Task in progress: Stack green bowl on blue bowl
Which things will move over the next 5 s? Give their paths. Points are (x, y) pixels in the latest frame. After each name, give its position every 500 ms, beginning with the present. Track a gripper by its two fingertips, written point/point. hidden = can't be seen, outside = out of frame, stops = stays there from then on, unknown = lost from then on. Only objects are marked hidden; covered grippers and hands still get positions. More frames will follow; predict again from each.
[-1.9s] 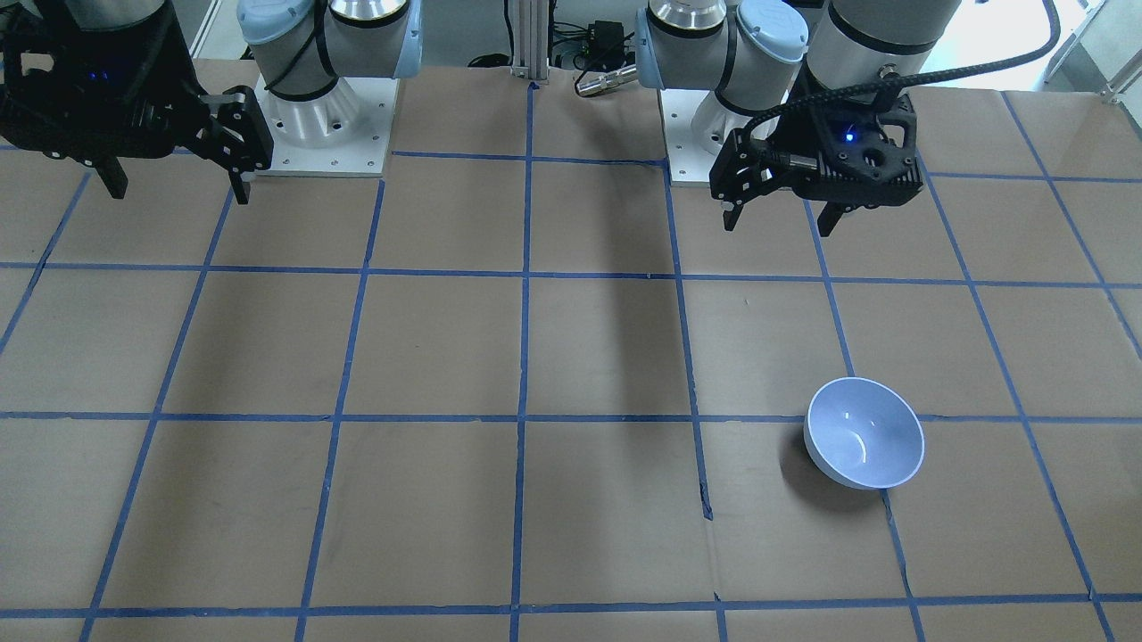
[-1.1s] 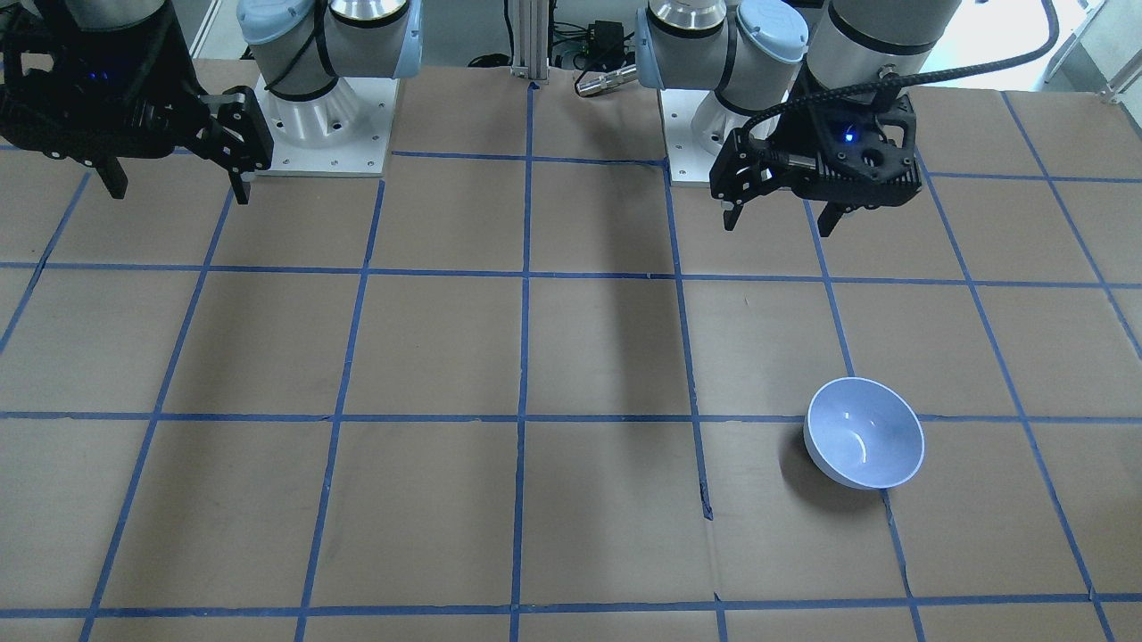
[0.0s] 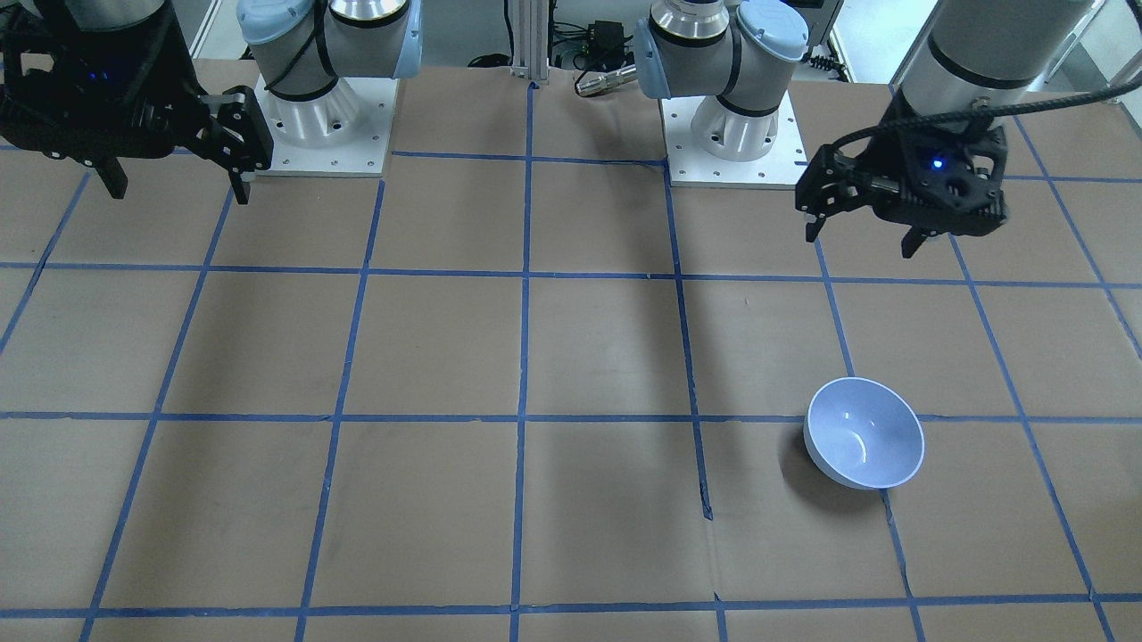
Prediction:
robot's left gripper: (897, 252)/(810, 237) (1011, 283)/(929, 255) (1112, 344)/(1034, 302) outside/(1135, 344) outside outside outside outside outside outside outside

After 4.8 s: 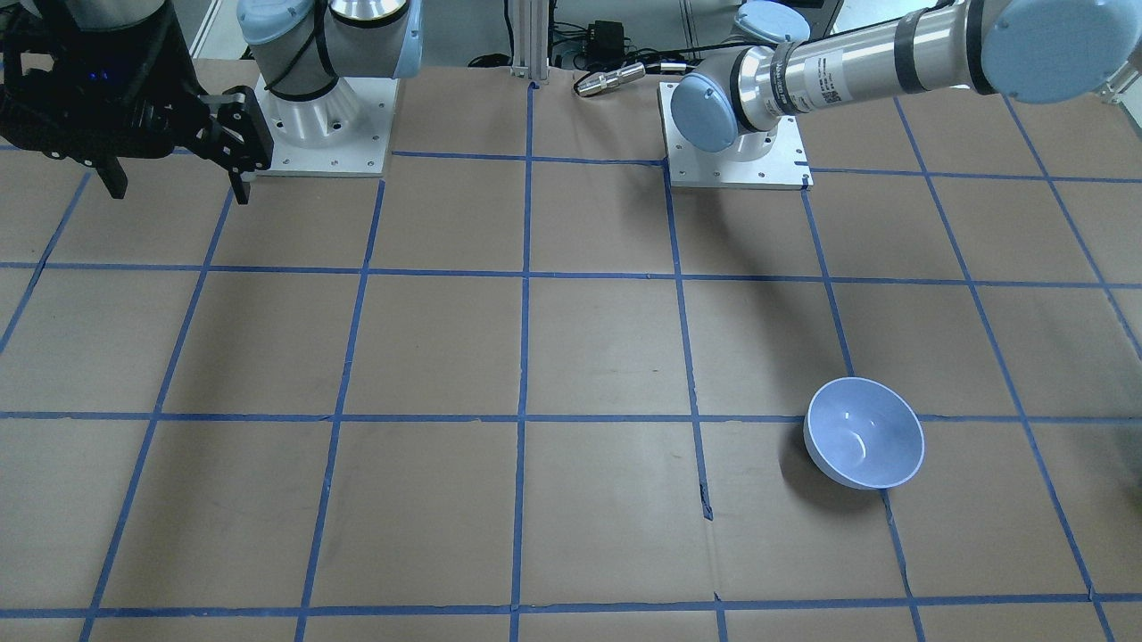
green bowl: hidden hidden hidden hidden hidden hidden hidden hidden hidden (936, 404) (910, 414)
robot's left gripper: outside outside outside outside outside outside outside (1095, 400)/(1093, 396) (976, 360)/(975, 356) (912, 344)/(911, 340) (886, 356)/(886, 353)

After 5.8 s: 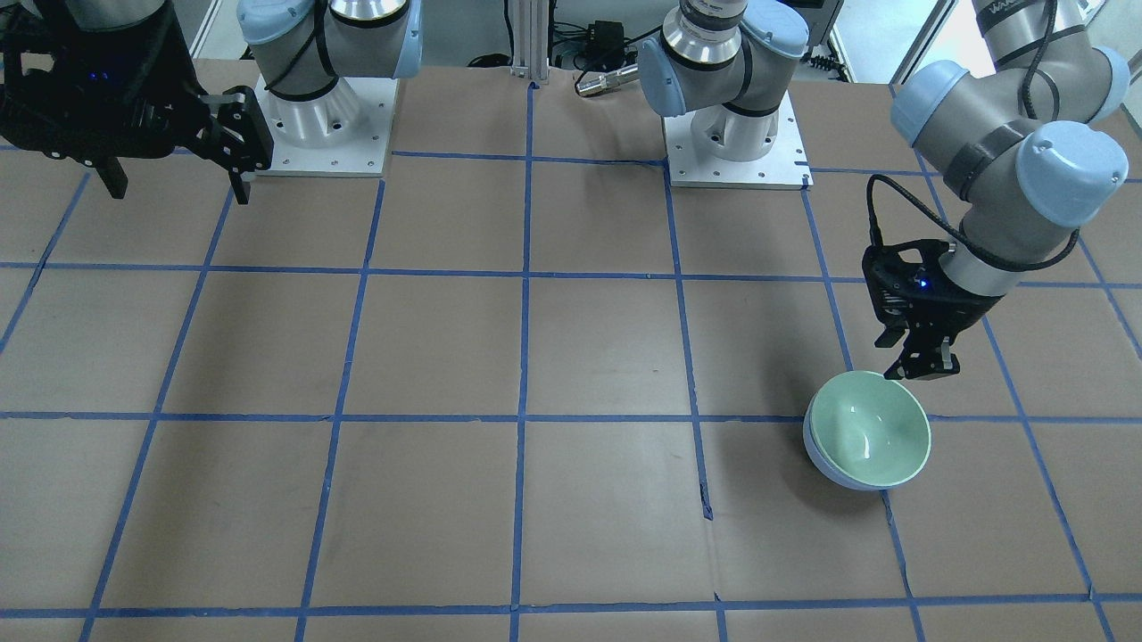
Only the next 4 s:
robot's left gripper: (889, 375)/(881, 350) (901, 371)/(869, 311) (866, 309)/(815, 247) (845, 269)/(775, 220) (813, 239)/(733, 207) (815, 205)/(730, 191) (813, 200)/(729, 195) (806, 211)/(725, 212) (814, 222)/(731, 223)

